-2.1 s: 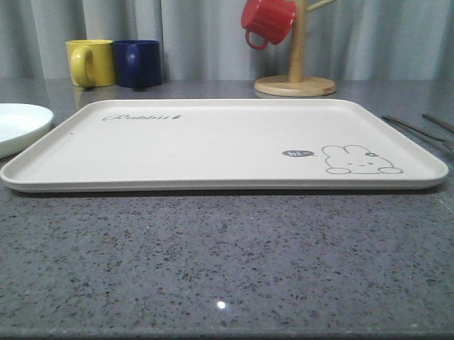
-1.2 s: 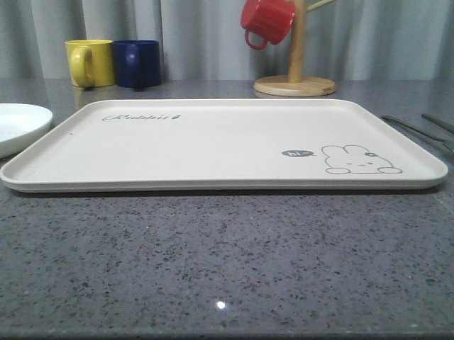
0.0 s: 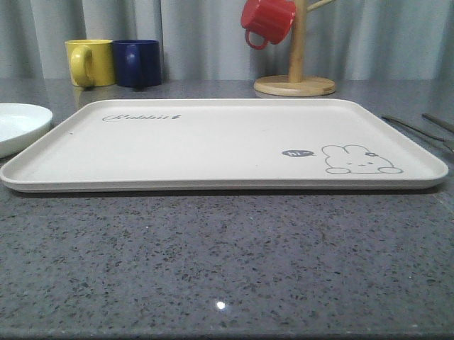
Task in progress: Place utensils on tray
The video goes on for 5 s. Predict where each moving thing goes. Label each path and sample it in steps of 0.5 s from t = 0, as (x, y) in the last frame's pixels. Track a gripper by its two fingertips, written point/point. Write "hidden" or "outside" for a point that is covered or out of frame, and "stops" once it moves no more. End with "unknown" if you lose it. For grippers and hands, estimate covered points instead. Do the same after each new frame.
white round plate: (20, 128) (20, 128) (20, 128) (20, 128) (18, 126) (14, 121) (28, 51) (92, 58) (148, 127) (147, 134) (146, 134)
robot's left gripper: outside outside outside outside outside outside outside outside (60, 62)/(62, 61) (61, 81)/(69, 78) (40, 26)/(73, 16)

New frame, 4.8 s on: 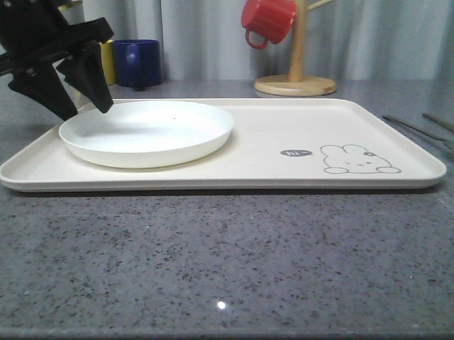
robot's left gripper: (50, 70)/(81, 60) outside outside outside outside outside stops
robot's right gripper: outside outside outside outside outside outside outside outside outside (441, 63)/outside (409, 113)/(441, 114)

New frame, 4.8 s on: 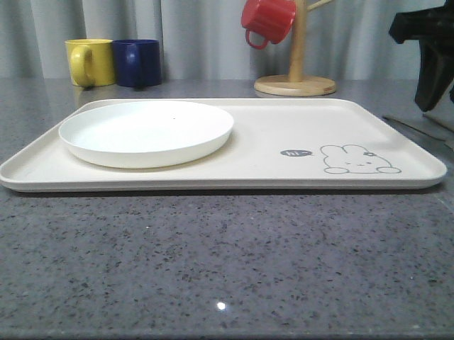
metal fork: (425, 133) (425, 133) (424, 133) (422, 99) (359, 94) (296, 125) (282, 139) stops
robot's right gripper: (412, 92)/(445, 93) (406, 126)/(438, 127) (413, 131)/(425, 131) (415, 92)/(420, 92) (332, 75)/(337, 76) (264, 112)/(269, 112) (262, 125)/(267, 126) (244, 120)/(285, 124) (308, 47)/(351, 49) (428, 93)/outside (440, 121)/outside

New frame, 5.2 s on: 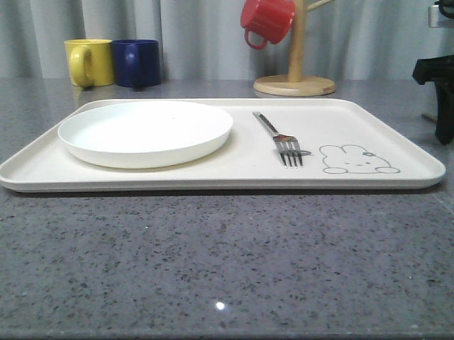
pair of metal chopsticks: (441, 123) (439, 123) (427, 108) (399, 93) (364, 113) (330, 132) (310, 144) stops
robot's right gripper: (436, 129)/outside (453, 129)/outside (435, 93)/(445, 94) (355, 67)/(365, 69) (304, 117)/(313, 118) (293, 124)/(311, 126) (303, 79)/(330, 82) outside outside outside outside

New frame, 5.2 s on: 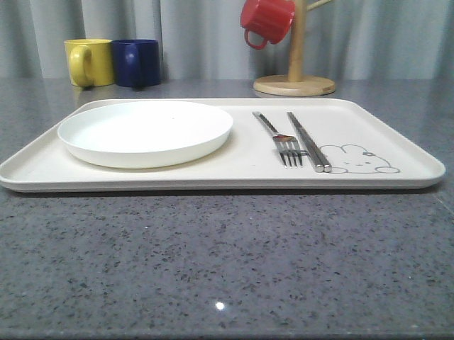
robot's right gripper: outside outside (380, 56)/(385, 57) (338, 118)/(343, 118) (325, 125)/(350, 128) (356, 56)/(391, 56) outside outside outside outside outside

